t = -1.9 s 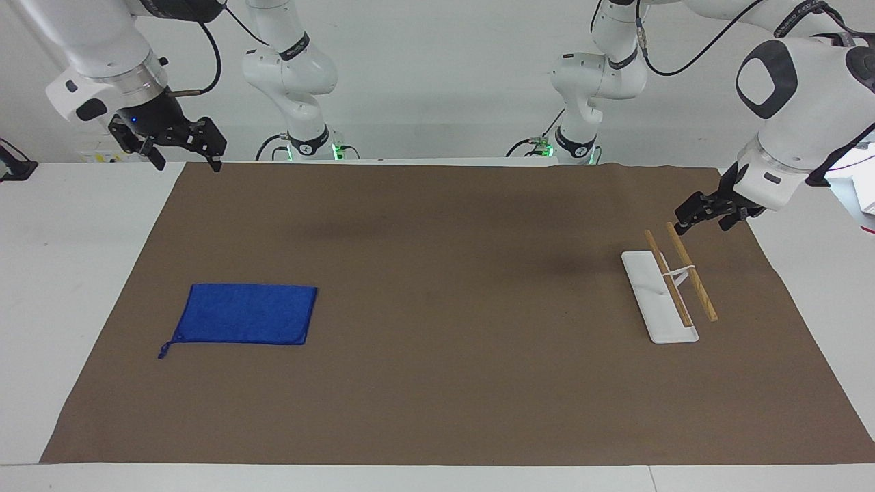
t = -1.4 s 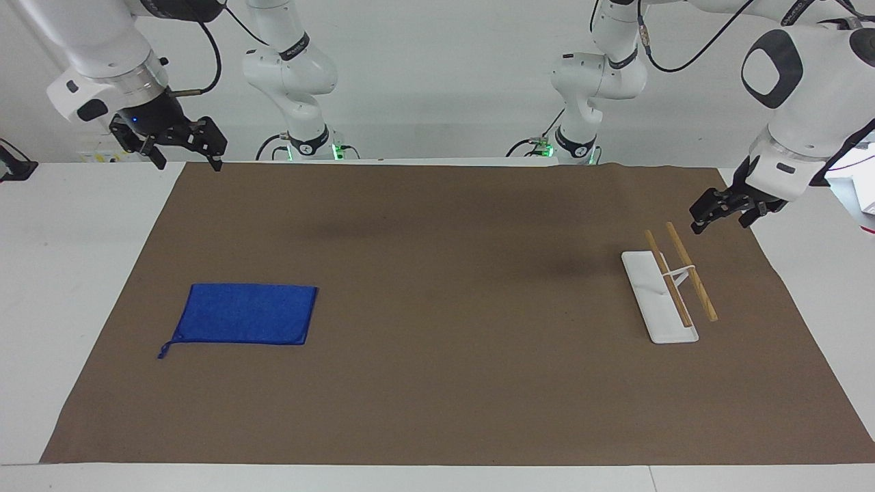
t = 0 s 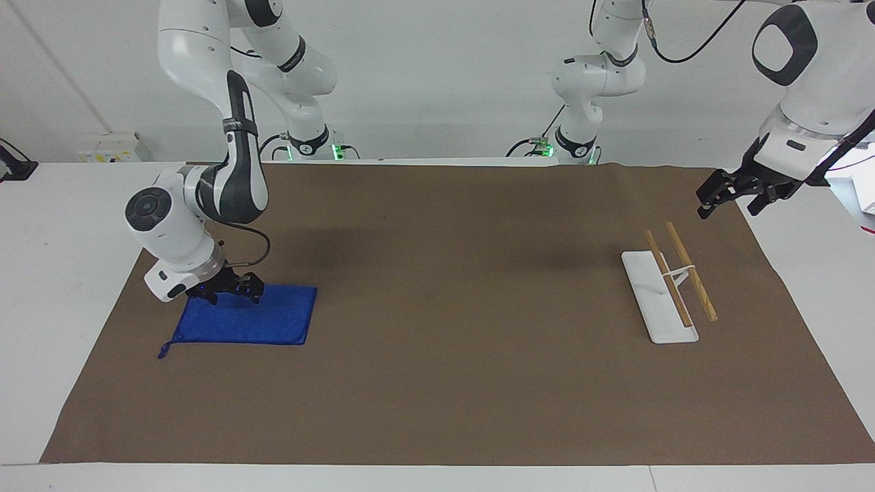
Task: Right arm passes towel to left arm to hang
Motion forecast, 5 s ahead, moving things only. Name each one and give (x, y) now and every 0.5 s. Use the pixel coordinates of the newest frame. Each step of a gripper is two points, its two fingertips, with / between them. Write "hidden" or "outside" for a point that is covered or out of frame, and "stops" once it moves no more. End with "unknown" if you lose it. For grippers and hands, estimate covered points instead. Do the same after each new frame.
blue towel: (246, 314) (246, 314) (247, 313) (249, 309) (287, 292) (370, 259) (438, 241) (464, 234) (480, 228) stops
robot's left gripper: (706, 215)/(752, 211) (705, 215)/(751, 211) (705, 215)/(751, 211) (705, 215)/(751, 211) (706, 215)/(751, 211) (699, 206)/(743, 201) (609, 221)/(636, 203) (548, 237)/(559, 213) (527, 267)/(542, 243) (509, 261)/(534, 241) (498, 249)/(521, 232)
robot's right gripper: (217, 301)/(256, 300) (228, 298)/(265, 297) (235, 297)/(263, 296) (247, 297)/(250, 297) (264, 273)/(267, 273) (358, 244)/(361, 244) (433, 216)/(435, 218) (468, 213)/(469, 215) (481, 207)/(482, 209) stops

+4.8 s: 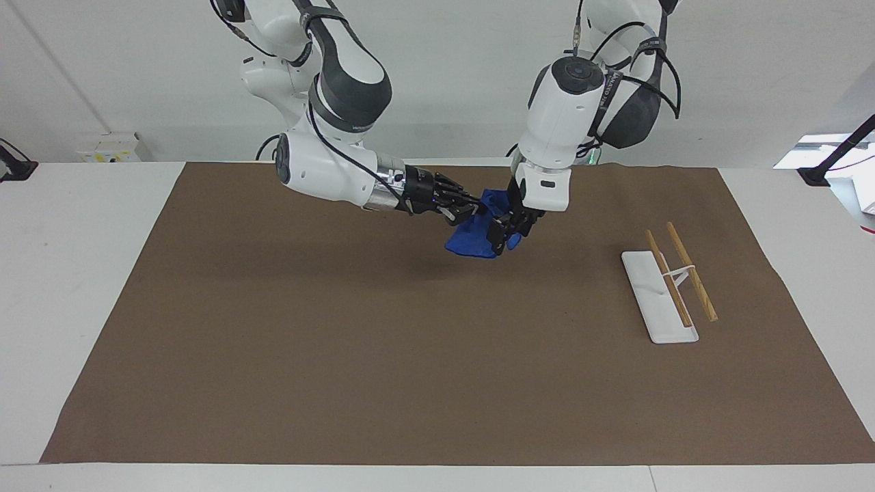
blue towel: (484, 227) (483, 227) (483, 227) (502, 232) (586, 288) (640, 274) (682, 293) (692, 294) (690, 293) (684, 294) (679, 296)
robot's left gripper: (498, 252)/(522, 235) (501, 245)/(521, 230) (508, 238)/(511, 236) (533, 241)/(535, 240) (603, 255)/(604, 254) (690, 269)/(691, 268) (737, 277)/(739, 276) (762, 275)/(763, 274) (746, 271)/(748, 270) (734, 268)/(737, 267) (734, 271)/(764, 258)
robot's right gripper: (484, 206)/(485, 208) (484, 206)/(485, 208) (484, 206)/(485, 208) (481, 203)/(487, 211) (429, 222)/(459, 232) (280, 260)/(322, 261) (181, 201)/(233, 204) (155, 160)/(211, 162) (158, 160)/(213, 162) (166, 157)/(220, 159) (166, 153)/(218, 155)

